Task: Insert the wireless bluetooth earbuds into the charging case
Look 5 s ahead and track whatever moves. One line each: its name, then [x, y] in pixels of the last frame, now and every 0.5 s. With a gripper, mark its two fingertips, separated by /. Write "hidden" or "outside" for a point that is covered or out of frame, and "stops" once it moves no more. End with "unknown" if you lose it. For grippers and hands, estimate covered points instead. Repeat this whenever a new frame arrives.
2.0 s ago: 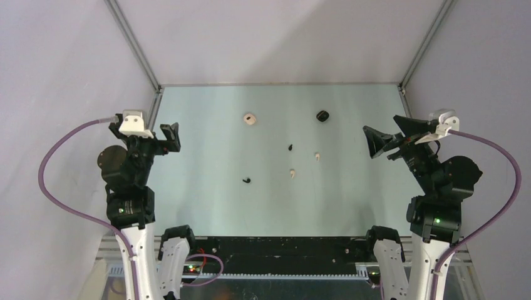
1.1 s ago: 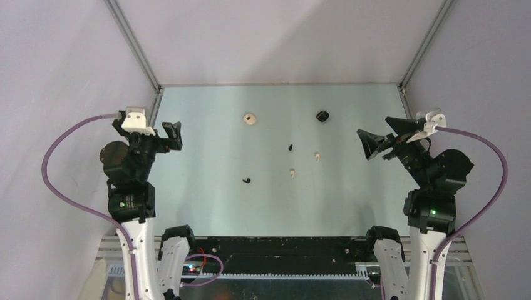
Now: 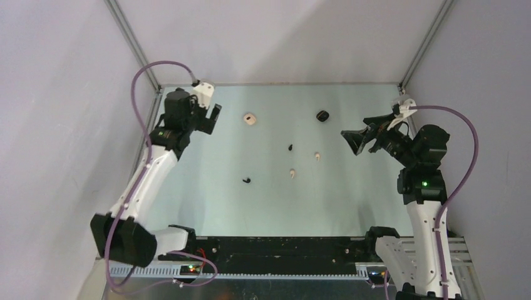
cream charging case: [250, 119] [250, 119] [250, 119] [250, 119] [250, 119] hidden hidden hidden hidden [238, 127] [238, 127]
robot's left gripper: [187, 108]/[211, 118] [208, 106]/[228, 118] [223, 90]/[242, 100] [232, 89]/[250, 98] [239, 93]/[254, 105] [243, 95]/[255, 109] [243, 97]/[254, 113] [241, 103]/[251, 120] [237, 107]/[246, 124] [229, 89]/[241, 105] [229, 94]/[239, 111]

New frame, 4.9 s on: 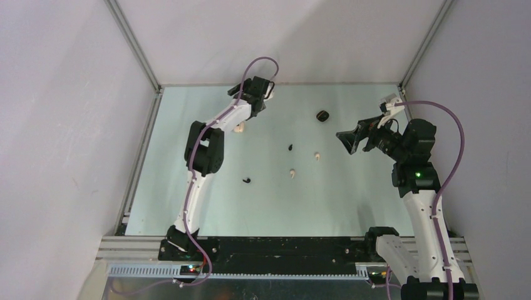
cream charging case: [238, 127] [239, 128] [241, 130] [241, 130] hidden hidden hidden hidden [237, 140] [234, 142] [234, 145]
robot's left gripper: [230, 94]/[240, 111] [223, 106]/[233, 123] [220, 110]/[231, 128] [220, 107]/[222, 126] [232, 118]/[225, 133] [243, 126]/[234, 139] [239, 129]/[232, 139] [236, 131]/[228, 143] [234, 130]/[225, 144] [230, 136]/[221, 148] [229, 144]/[220, 156]

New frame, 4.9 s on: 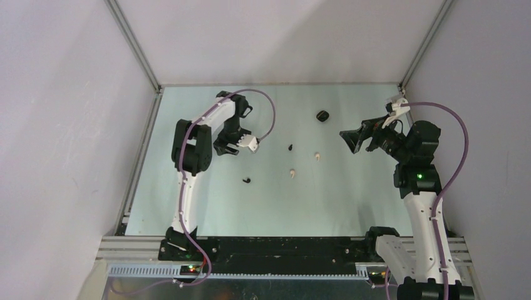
cream charging case: [233, 145] [239, 142] [240, 142] [243, 139] [244, 139] hidden hidden hidden hidden hidden [287, 141]
robot's left gripper: [229, 144]/[220, 155] [228, 136]/[222, 149] [236, 129]/[232, 143] [240, 134]/[235, 148] [239, 135]/[235, 148] [241, 136]/[238, 149] [241, 138]/[240, 148] [267, 120]/[268, 134] [282, 140]/[283, 154] [283, 137]/[285, 152] [283, 132]/[286, 157]
robot's right gripper: [341, 131]/[361, 121] [341, 131]/[361, 121] [342, 131]/[362, 121] [342, 131]/[362, 121] [342, 131]/[362, 121] [342, 131]/[362, 121] [338, 131]/[357, 122] [300, 126]/[314, 121] [281, 140]/[291, 136] [280, 144]/[285, 141] [286, 141]/[289, 139]

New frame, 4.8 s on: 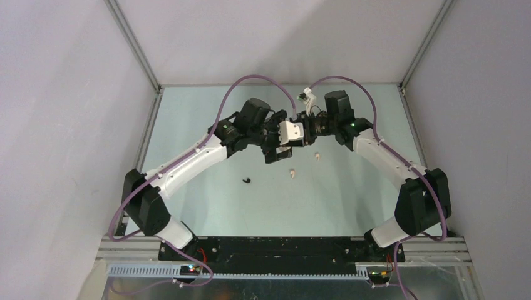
cream charging case: [285, 146] [294, 131] [301, 124] [297, 147] [294, 161] [293, 159] [295, 158] [296, 161] [285, 153] [268, 150] [260, 160]
robot's left gripper: [284, 132]/[287, 156] [256, 113]/[268, 138] [275, 134]/[283, 156] [289, 163]/[284, 185] [295, 168]/[290, 184] [296, 165]/[295, 174] [297, 166]/[296, 170] [296, 168]/[295, 172] [289, 170]/[289, 174] [263, 156]/[264, 160] [259, 164]/[258, 169]
robot's right gripper: [283, 143]/[285, 142] [310, 122]/[313, 120] [301, 132]/[303, 126] [298, 158]/[299, 152] [299, 166]/[298, 160] [296, 163]/[296, 158] [296, 163]/[296, 154] [301, 159]/[302, 147] [309, 152]/[313, 136] [311, 133]/[324, 122] [314, 147]/[322, 136]

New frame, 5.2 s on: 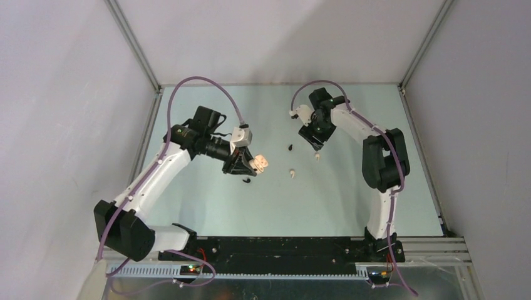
cream charging case: [259, 163] [263, 173] [265, 176] [265, 176] [265, 176] [269, 171] [274, 156] [279, 146] [277, 147] stops
cream earbud: [317, 156] [317, 156] [317, 156] [317, 156] [317, 156] [316, 144] [315, 122] hidden [305, 145] hidden hidden
robot's left gripper: [258, 169]/[257, 174] [261, 180]/[260, 185] [263, 181]/[262, 186] [264, 181]/[263, 186] [264, 181]/[263, 186] [268, 178]/[267, 183] [274, 163]/[274, 168] [283, 152]/[283, 156] stops
robot's right gripper: [316, 149]/[323, 139] [315, 155]/[320, 147] [314, 157]/[318, 152] [315, 157]/[318, 153] [316, 156]/[316, 155] [317, 140]/[318, 139] [316, 115]/[318, 114] [297, 122]/[298, 120] [297, 134]/[298, 133] [282, 142]/[283, 140] [281, 143]/[282, 141]

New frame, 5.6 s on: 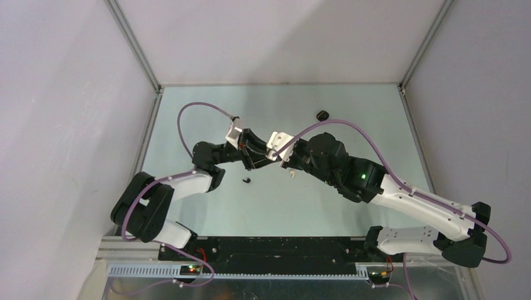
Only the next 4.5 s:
cream charging case: [274, 151] [274, 152] [272, 150] [271, 148] [269, 148] [268, 147] [270, 148] [270, 154] [269, 158] [267, 159]
robot's left gripper: [281, 153]/[281, 157] [281, 153]/[281, 157] [280, 153]/[280, 157] [279, 151]/[279, 155] [279, 151]/[278, 155] [278, 150]/[278, 155] [277, 150]/[277, 155] [275, 158]/[274, 164] stops
robot's right gripper: [282, 144]/[283, 142] [282, 146]/[282, 144] [281, 146]/[282, 144] [280, 143]/[281, 142] [278, 143]/[279, 141] [278, 143]/[279, 141] [278, 141]/[279, 139] [283, 147]/[284, 145] [280, 157]/[281, 155] [275, 151]/[276, 149]

